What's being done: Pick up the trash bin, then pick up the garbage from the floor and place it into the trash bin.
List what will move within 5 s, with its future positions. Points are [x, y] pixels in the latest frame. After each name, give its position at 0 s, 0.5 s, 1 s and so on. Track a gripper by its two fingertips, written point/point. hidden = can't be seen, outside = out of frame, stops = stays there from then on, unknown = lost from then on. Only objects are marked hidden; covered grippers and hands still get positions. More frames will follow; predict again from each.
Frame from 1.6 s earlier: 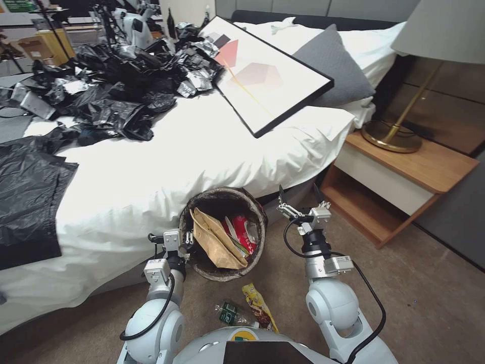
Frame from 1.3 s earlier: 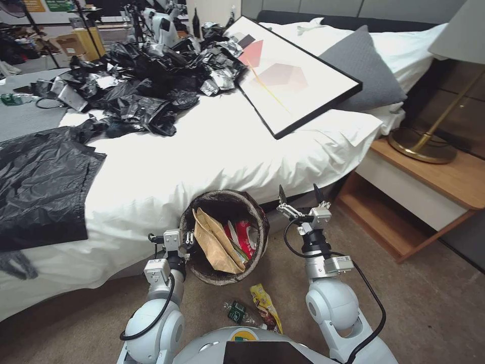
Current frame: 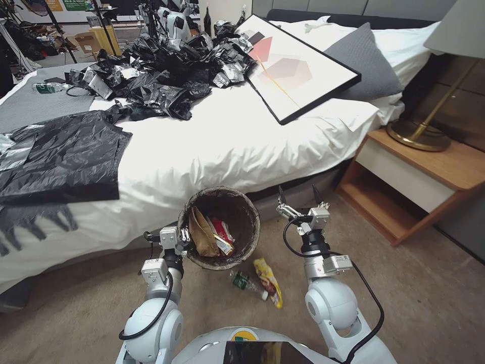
round trash bin: [219, 228] [217, 231] [216, 230] [212, 228] [207, 226] stops
yellow snack wrapper: [269, 282] [266, 263] [265, 261] [265, 261] [265, 261] [265, 261] [265, 261] [265, 261] [264, 261] [266, 261] [268, 259]
plastic bottle with green label: [249, 284] [246, 266] stops
robot's left gripper: [185, 217]/[186, 217] [185, 218]/[187, 217] [185, 217]/[186, 217] [175, 214]/[176, 214] stops
robot's right gripper: [312, 186]/[281, 187] [313, 186]/[281, 187] [314, 185]/[282, 187] [298, 198]/[271, 205] [288, 221]/[268, 233] [278, 228]/[260, 239] [266, 233]/[249, 243] [271, 238]/[253, 248] [266, 245]/[252, 252] [262, 248]/[258, 251] [262, 249]/[262, 249]

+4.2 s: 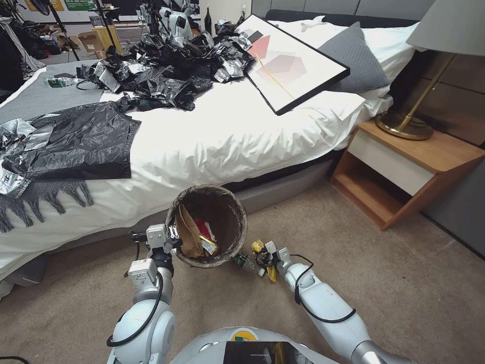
round trash bin: [207, 226] [207, 226] [207, 227] [208, 227] [212, 230] [218, 236] stops
yellow snack wrapper: [264, 261] [266, 261] [270, 257] [274, 236] [262, 202] [236, 200] [230, 209] [228, 220] [224, 229] [222, 234] [219, 236]
robot's left gripper: [172, 214]/[173, 214] [172, 213]/[174, 213] [173, 214]/[175, 214] [174, 215]/[176, 215] [178, 217]/[180, 217] [185, 223]/[187, 223] stops
robot's right gripper: [264, 247]/[254, 252] [261, 249]/[260, 250] [264, 247]/[264, 247] [270, 221]/[270, 221] [261, 174]/[261, 174] [229, 174]/[229, 174] [223, 185]/[222, 186] [221, 197]/[221, 197] [224, 208]/[213, 218] [232, 203]/[209, 225] [262, 172]/[232, 188]

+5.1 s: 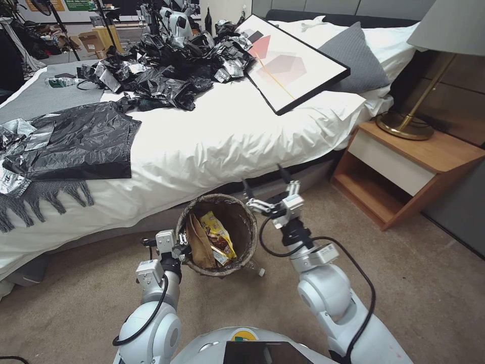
round trash bin: [217, 235] [212, 233] [210, 232] [209, 230] stops
yellow snack wrapper: [218, 236] [214, 234] [212, 232] [212, 230] stops
robot's left gripper: [183, 223]/[185, 223] [180, 222]/[181, 222] [176, 220]/[178, 220] [175, 219]/[177, 218] stops
robot's right gripper: [275, 167]/[242, 182] [304, 168]/[268, 177] [326, 204]/[291, 207] [297, 195]/[270, 199] [274, 212]/[252, 219] [255, 233]/[238, 244] [254, 245]/[239, 262] [251, 247]/[237, 264] [248, 250]/[235, 267] [246, 259]/[240, 266] [247, 259]/[242, 264]

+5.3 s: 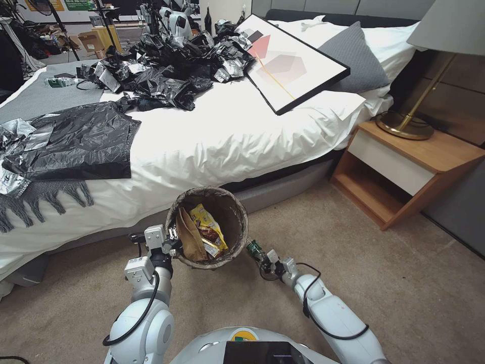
plastic bottle with green label: [260, 256] [266, 234] [272, 211] [274, 192] [242, 199] [222, 207] [216, 212] [216, 218] [217, 225] [218, 232] [217, 230]
robot's right gripper: [252, 255]/[248, 259] [278, 243]/[272, 245] [283, 214]/[275, 215] [274, 193]/[265, 196] [240, 197]/[232, 203] [216, 208]/[209, 214] [215, 212]/[208, 218] [221, 211]/[202, 227] [225, 208]/[201, 229] [241, 189]/[212, 210] [296, 179]/[260, 189]

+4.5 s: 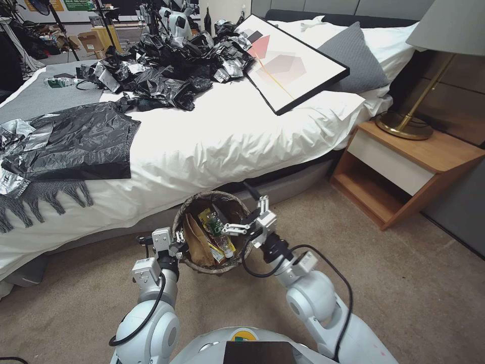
robot's right gripper: [241, 189]/[212, 210] [296, 179]/[260, 189] [307, 195]/[273, 200] [305, 193]/[271, 198] [303, 193]/[269, 198] [301, 194]/[269, 199] stops

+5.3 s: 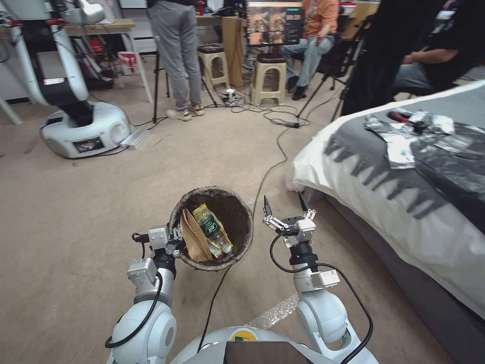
round trash bin: [211, 228] [211, 229] [211, 229] [205, 240] [203, 256] [205, 263] [201, 265] [189, 267] [182, 268] stops
yellow snack wrapper: [213, 227] [212, 227] [212, 227] [206, 241] [204, 256] [207, 262] [204, 265] [197, 266] stops
plastic bottle with green label: [214, 229] [214, 229] [214, 229] [208, 243] [206, 258] [208, 264] [205, 266] [197, 268] stops
robot's left gripper: [177, 217]/[178, 216] [177, 217]/[178, 217] [178, 216]/[179, 216] [172, 227]/[173, 226] [170, 244]/[172, 243] [170, 246]/[173, 245] [166, 251]/[185, 243] [162, 250]/[183, 241] [148, 242]/[173, 232] [153, 212]/[183, 209] [151, 215]/[186, 213]
robot's right gripper: [298, 193]/[266, 197] [298, 192]/[266, 197] [299, 192]/[267, 197] [299, 192]/[267, 197] [300, 192]/[267, 197] [300, 193]/[267, 197] [299, 194]/[267, 199] [301, 193]/[268, 198] [300, 193]/[268, 198] [305, 194]/[272, 197] [308, 197]/[275, 200]

